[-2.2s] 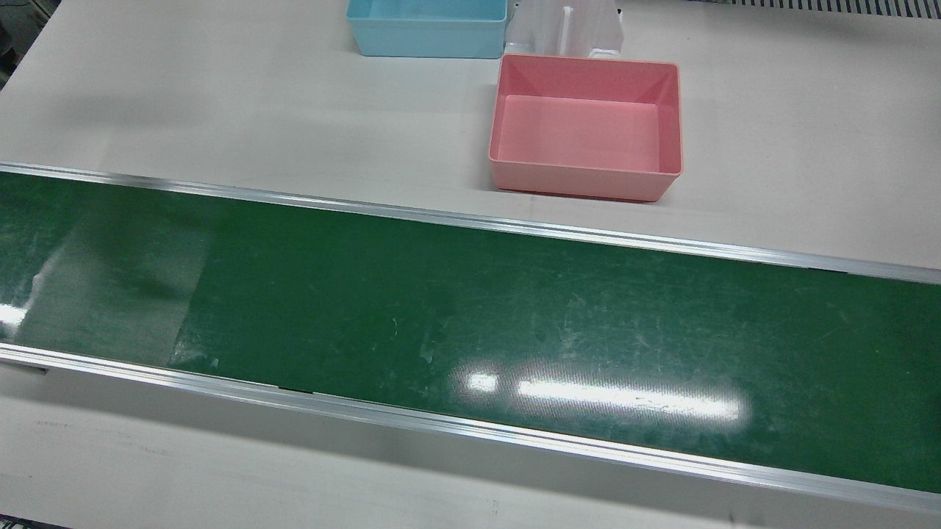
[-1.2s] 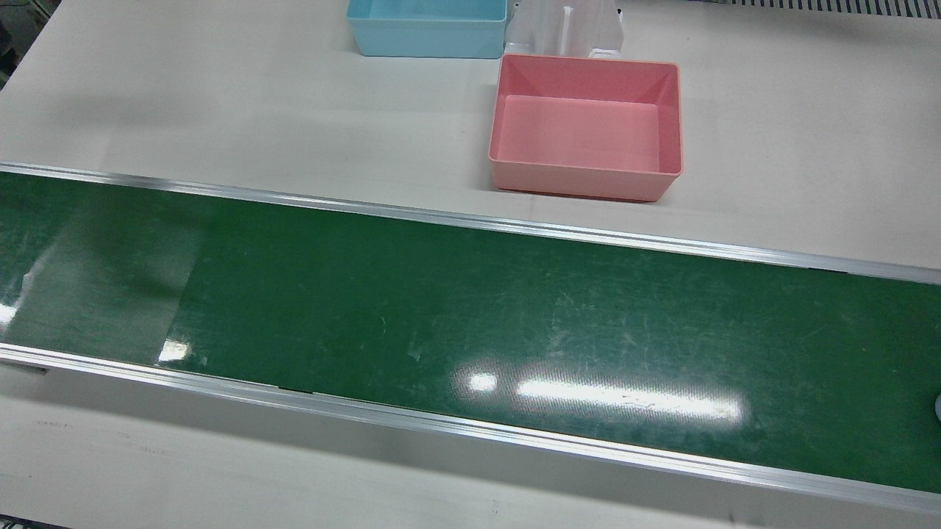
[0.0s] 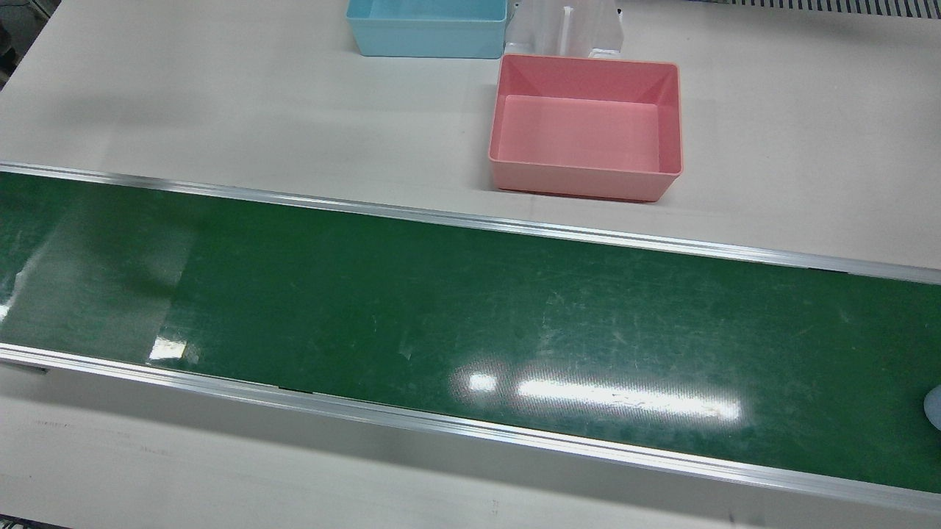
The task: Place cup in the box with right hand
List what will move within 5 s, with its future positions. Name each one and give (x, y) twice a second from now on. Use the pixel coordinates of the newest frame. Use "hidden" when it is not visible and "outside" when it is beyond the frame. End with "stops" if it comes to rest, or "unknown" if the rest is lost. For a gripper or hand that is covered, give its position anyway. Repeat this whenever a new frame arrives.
light blue plastic cup: (938, 407) (937, 406) (935, 405) (934, 404) (932, 403) (931, 401) (929, 400) (926, 398) (924, 397) stops

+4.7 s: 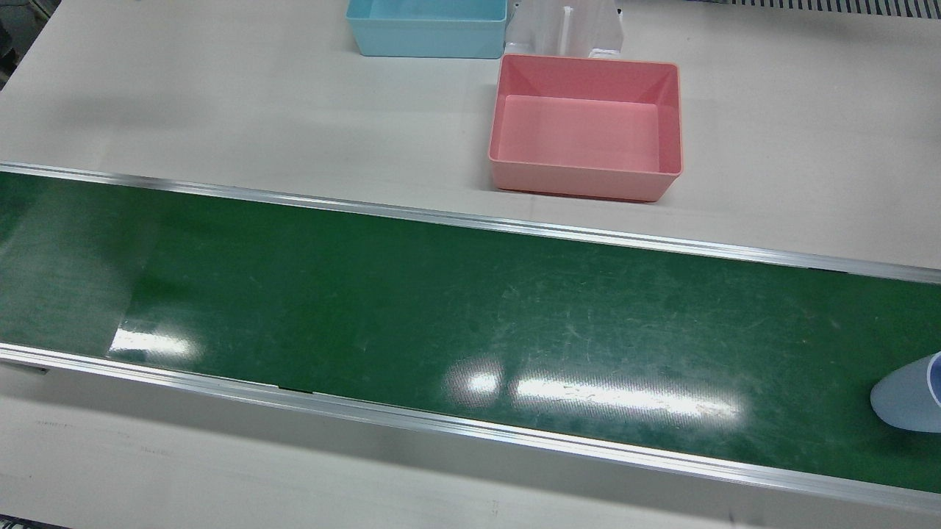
light blue plastic cup: (920, 394) (918, 393) (916, 392) (913, 391) (910, 389) (907, 388) (903, 387) (900, 386) (897, 385) (892, 383) (886, 383)

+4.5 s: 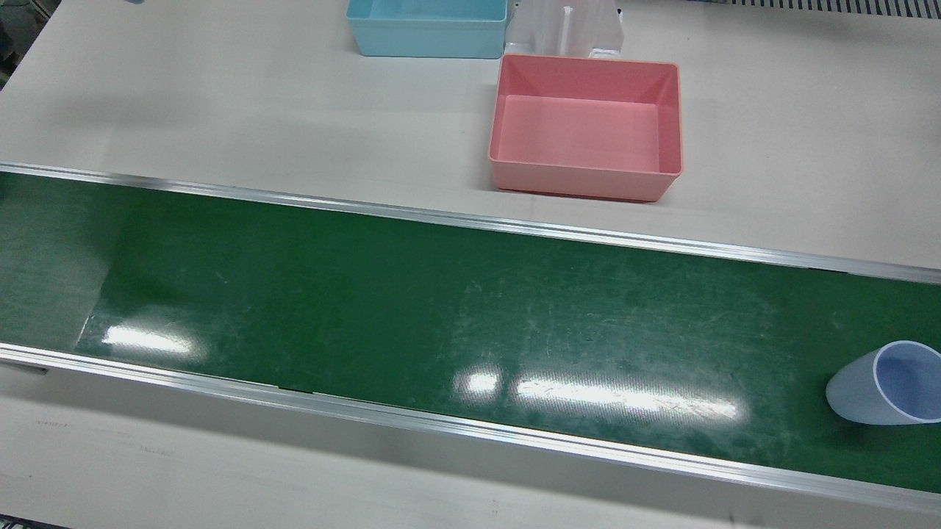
light blue plastic cup: (892, 384) (886, 383) (880, 382) (875, 381) (870, 381) (865, 380) (859, 379) (851, 377) (845, 376) (840, 376) (832, 375)

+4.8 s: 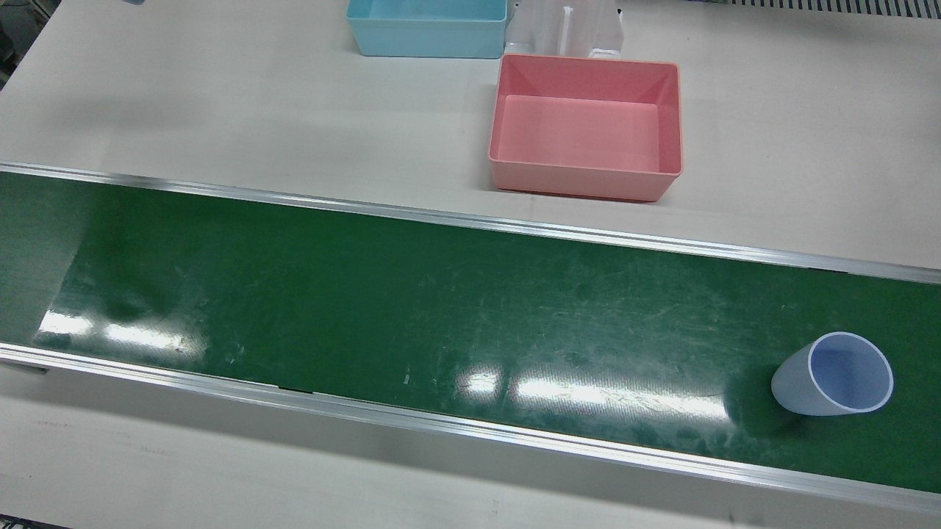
light blue plastic cup: (834, 375) (828, 374) (822, 374) (816, 373) (810, 372) (804, 371) (798, 370) (793, 369) (787, 368) (782, 367) (774, 366)

